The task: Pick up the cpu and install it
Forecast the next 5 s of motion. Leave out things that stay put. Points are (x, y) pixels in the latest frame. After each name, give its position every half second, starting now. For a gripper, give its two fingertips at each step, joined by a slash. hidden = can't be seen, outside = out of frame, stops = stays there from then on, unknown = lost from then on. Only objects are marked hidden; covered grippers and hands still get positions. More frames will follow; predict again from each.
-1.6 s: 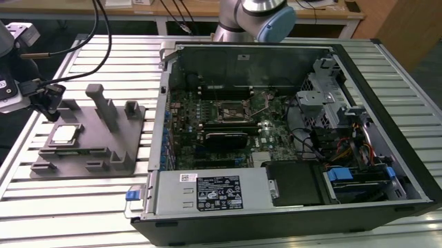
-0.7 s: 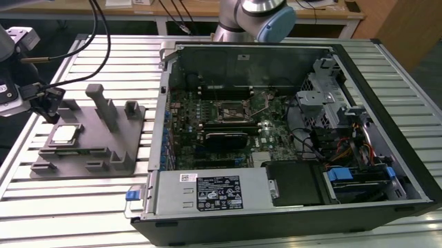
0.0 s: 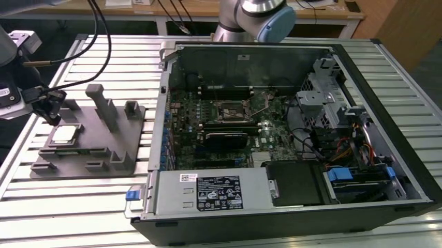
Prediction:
gripper: (61, 125)/(61, 125) (62, 127)/(62, 127) (64, 129)/(63, 129) (65, 130)/(64, 130) (66, 131)/(65, 131) (66, 132)/(66, 132) (67, 132)/(66, 132) (67, 132)/(67, 132) (69, 132)/(65, 132) (73, 132)/(60, 132) (76, 132)/(56, 131)

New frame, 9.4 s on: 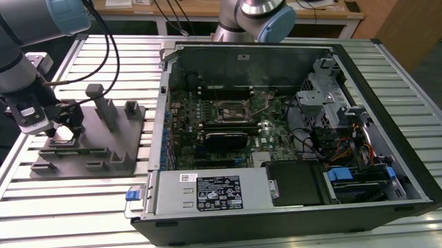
square silver CPU: (64, 134) (64, 134) (64, 134) (64, 134) (64, 134) (63, 133) (61, 131) (60, 130) (57, 127) (54, 124) (51, 121)
gripper: (81, 135)/(58, 136) (81, 135)/(58, 136) (81, 135)/(58, 136) (80, 136)/(61, 136) (80, 136)/(61, 136) (79, 135)/(60, 136) (78, 133)/(59, 134) (77, 132)/(57, 132) (75, 130)/(56, 131) (74, 128)/(54, 129) (70, 124)/(50, 124)

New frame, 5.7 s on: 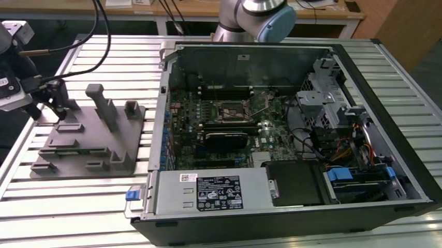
square silver CPU: (47, 116) (44, 112) (40, 109) (37, 105) (34, 102) (30, 98) (27, 94) (23, 91) (20, 87) (17, 83) (13, 79)
gripper: (67, 119)/(46, 120) (64, 116)/(43, 116) (61, 112)/(40, 113) (59, 109)/(37, 109) (56, 105)/(34, 106) (53, 102)/(30, 102) (51, 98)/(27, 99) (48, 95)/(24, 95) (45, 91)/(21, 92) (43, 88)/(18, 88) (40, 84)/(14, 84)

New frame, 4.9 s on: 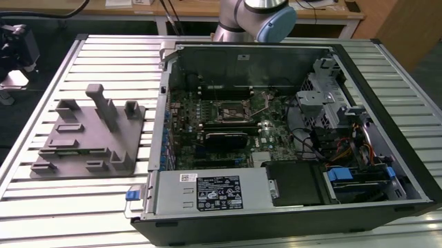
square silver CPU: (14, 80) (10, 76) (8, 71) (6, 66) (4, 62) (2, 57) (1, 52) hidden hidden hidden (1, 43)
gripper: (40, 85)/(15, 85) (37, 81)/(12, 81) (34, 76)/(8, 77) (31, 72)/(4, 73) (28, 68)/(0, 68) (24, 64)/outside (21, 59)/outside (18, 55)/outside (15, 51)/outside (15, 51)/outside (20, 51)/outside

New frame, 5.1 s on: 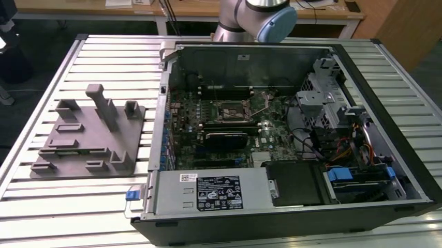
square silver CPU: (1, 43) (4, 43) (10, 43) (19, 43) (29, 43) (39, 43) (49, 43) (59, 43) (68, 43) (78, 43) (87, 43)
gripper: (21, 51)/outside (30, 51)/(1, 51) (39, 51)/(10, 51) (49, 51)/(20, 51) (58, 51)/(29, 51) (68, 51)/(40, 51) (76, 51)/(48, 51) (85, 51)/(57, 51) (94, 51)/(67, 51) (103, 51)/(75, 51) (110, 51)/(83, 51)

